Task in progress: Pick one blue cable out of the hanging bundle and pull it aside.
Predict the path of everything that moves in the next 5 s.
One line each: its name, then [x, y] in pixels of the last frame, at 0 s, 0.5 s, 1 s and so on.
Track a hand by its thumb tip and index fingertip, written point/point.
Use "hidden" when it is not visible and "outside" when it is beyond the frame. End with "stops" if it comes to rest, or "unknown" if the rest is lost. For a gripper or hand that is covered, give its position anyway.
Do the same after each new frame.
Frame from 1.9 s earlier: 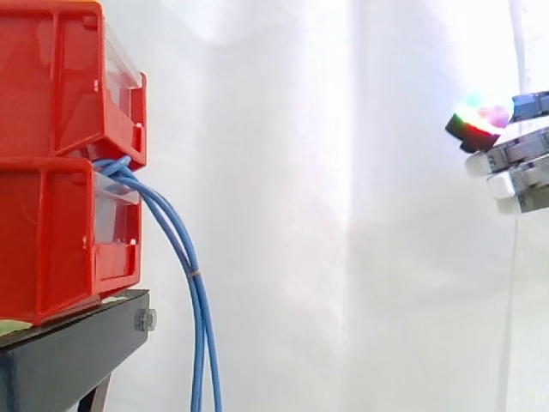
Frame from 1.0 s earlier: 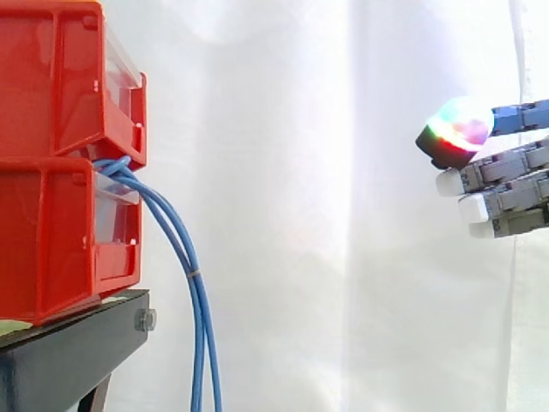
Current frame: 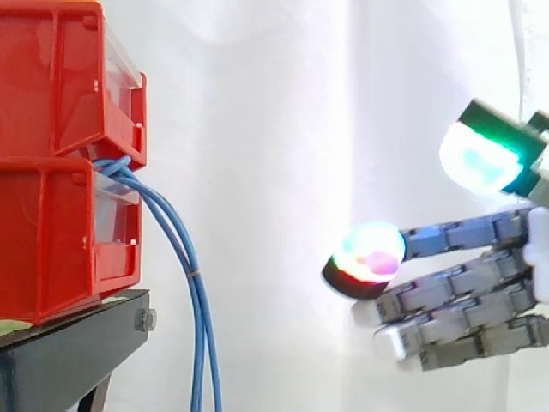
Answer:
blue cable: [194, 268] [194, 268] [194, 268] [190, 268] [185, 269] [190, 268] [207, 266] [215, 264] [223, 262] [231, 258] [239, 252]
blue cable: [195, 266] [195, 266] [195, 266] [192, 266] [190, 266] [195, 266] [210, 265] [219, 262] [227, 259] [234, 257] [241, 254]
blue cable: [187, 270] [187, 270] [187, 270] [178, 272] [168, 274] [173, 273] [199, 267] [210, 264] [220, 261] [229, 256] [237, 250]
five-fingered robot hand: [472, 163]/[367, 255] [439, 175]/[333, 245] [359, 227]/[264, 293] [314, 268]/[219, 330] [277, 308]/[180, 364] [254, 310]/[162, 368] [253, 263]/[175, 331] [257, 245]/[183, 313] [260, 228]/[191, 295] [261, 224]/[201, 283] [259, 224]/[209, 273]

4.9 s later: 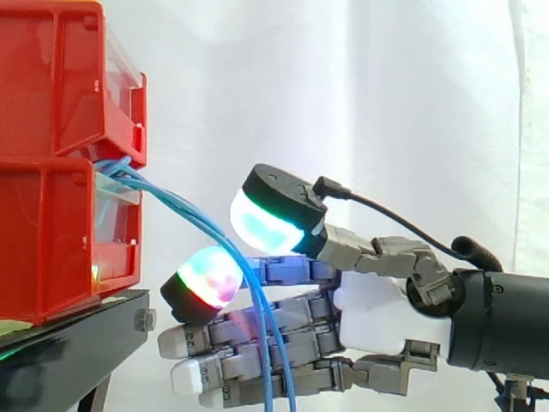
blue cable: [238, 254] [245, 244] [252, 234] [260, 224] [276, 240] [193, 264] [207, 264] [205, 266] [205, 266] [208, 265] [221, 260]
blue cable: [239, 256] [248, 245] [256, 234] [265, 223] [274, 240] [198, 262] [211, 263] [209, 263] [208, 264] [211, 262] [224, 258]
blue cable: [235, 251] [243, 242] [251, 233] [259, 224] [213, 262] [156, 276] [160, 276] [160, 276] [152, 276] stops
five-fingered robot hand: [260, 227]/[208, 276] [257, 213]/[213, 259] [254, 200]/[218, 242] [250, 187]/[222, 225] [326, 204]/[283, 235] [343, 204]/[303, 234] [316, 189]/[266, 243] [284, 234]/[224, 291] [254, 273]/[189, 331] [248, 264]/[182, 325] [257, 246]/[198, 302]

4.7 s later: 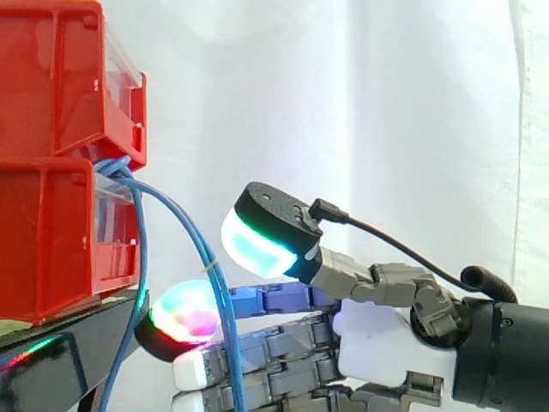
blue cable: [209, 264] [229, 258] [249, 251] [262, 244] [268, 239] [269, 242] [263, 250] [263, 255] [259, 252] [262, 245] [268, 242]
blue cable: [213, 262] [231, 256] [249, 250] [258, 244] [260, 236] [260, 239] [257, 247] [250, 241] [250, 240] [252, 234] [255, 233]
blue cable: [143, 276] [151, 276] [158, 276] stops
five-fingered robot hand: [252, 249]/[185, 312] [261, 244]/[206, 295] [269, 239]/[227, 278] [284, 239]/[245, 267] [289, 231]/[246, 262] [289, 229]/[250, 269] [298, 249]/[254, 284] [318, 299]/[258, 292] [311, 292]/[254, 295] [302, 264]/[250, 281] [290, 206]/[249, 274]

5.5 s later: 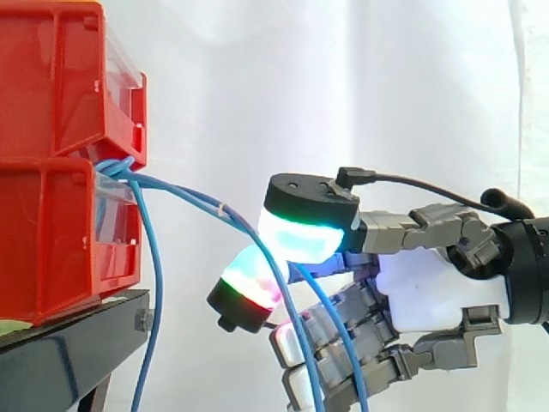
blue cable: [274, 245] [294, 220] [309, 212] [308, 209] [306, 206] [317, 205] [322, 210] [325, 218] [339, 222] [361, 207] [374, 206]
blue cable: [256, 239] [277, 220] [290, 215] [295, 216] [301, 216] [303, 217] [303, 222] [291, 230] [264, 236] [257, 232] [252, 231]
blue cable: [158, 276] [158, 276] [158, 276] [158, 276] [158, 276] [158, 276] [158, 276] [165, 274] [181, 268] [185, 266] [187, 266]
five-fingered robot hand: [296, 240]/[255, 276] [316, 215]/[272, 245] [329, 205]/[283, 235] [324, 197]/[285, 232] [320, 188]/[286, 228] [328, 186]/[299, 229] [335, 191]/[309, 236] [349, 203]/[325, 247] [374, 208]/[353, 251] [397, 192]/[377, 236] [410, 188]/[390, 236]

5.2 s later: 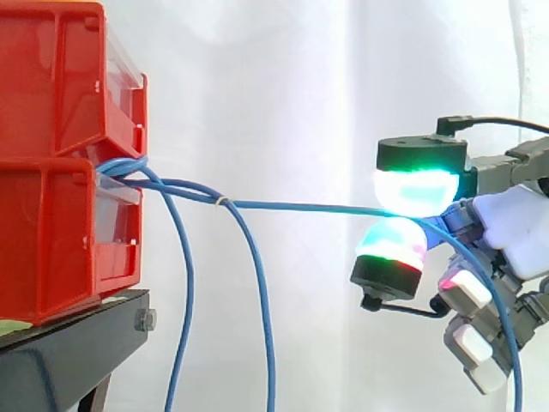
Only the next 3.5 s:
blue cable: [375, 212] [367, 193] [359, 173] [352, 154] stops
blue cable: [247, 233] [234, 237] [221, 240] [208, 243] stops
blue cable: [190, 266] [183, 267] [176, 269] [169, 270] stops
five-fingered robot hand: [413, 194]/[393, 242] [405, 175]/[383, 222] [397, 157]/[373, 201] [389, 138]/[363, 181] stops

